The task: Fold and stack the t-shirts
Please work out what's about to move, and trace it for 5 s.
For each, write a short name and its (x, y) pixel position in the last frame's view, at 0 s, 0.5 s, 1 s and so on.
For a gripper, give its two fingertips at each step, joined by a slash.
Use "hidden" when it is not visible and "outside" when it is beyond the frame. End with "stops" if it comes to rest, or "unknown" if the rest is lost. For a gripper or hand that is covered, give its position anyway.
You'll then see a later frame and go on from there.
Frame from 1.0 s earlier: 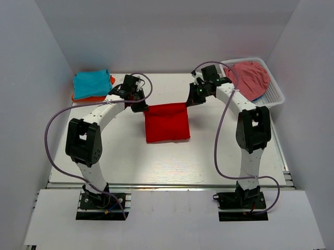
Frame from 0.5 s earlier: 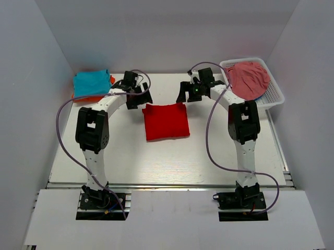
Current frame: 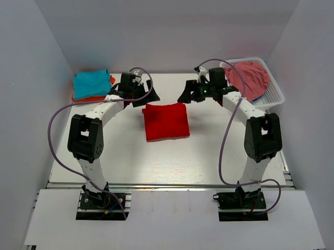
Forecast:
red t-shirt: (166, 122) (166, 122) (166, 120) (167, 120) (167, 120) (168, 120) (168, 120) (168, 120) (169, 119) (170, 117) (153, 107)
robot's left gripper: (146, 103)/(159, 99) (150, 111)/(162, 107) (150, 109)/(161, 106) (152, 97)/(162, 97) (161, 126)/(171, 125) (158, 132)/(167, 132) (149, 132)/(161, 132) (137, 119)/(152, 117) (142, 123)/(154, 122) (156, 119)/(156, 119) (141, 100)/(141, 100)
robot's right gripper: (178, 101)/(187, 99) (171, 109)/(178, 111) (174, 106)/(182, 107) (180, 103)/(189, 101) (170, 120)/(176, 120) (175, 125)/(180, 129) (182, 122)/(189, 125) (190, 111)/(201, 110) (192, 117)/(204, 117) (194, 120)/(205, 120) (195, 121)/(207, 121)

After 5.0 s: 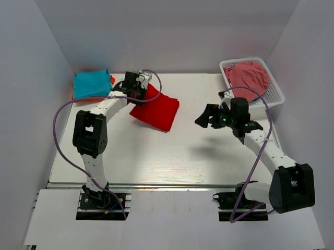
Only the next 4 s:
red t-shirt: (154, 107) (121, 84) (111, 78) (101, 71) (96, 74) (93, 80) stops
robot's left gripper: (142, 102)/(142, 102) (115, 75)/(115, 75) (101, 67)/(101, 67) (86, 61)/(86, 61) (80, 71)/(80, 71) (60, 79)/(75, 79) (72, 75)/(88, 71) (125, 96)/(141, 95) (148, 126)/(163, 128)
robot's right gripper: (195, 121)/(207, 121) (193, 120)/(204, 121) (190, 117)/(201, 119) (188, 115)/(199, 116) (186, 114)/(197, 115) (184, 114)/(194, 116) (183, 114)/(194, 115) (191, 126)/(202, 126) (199, 139)/(212, 139)

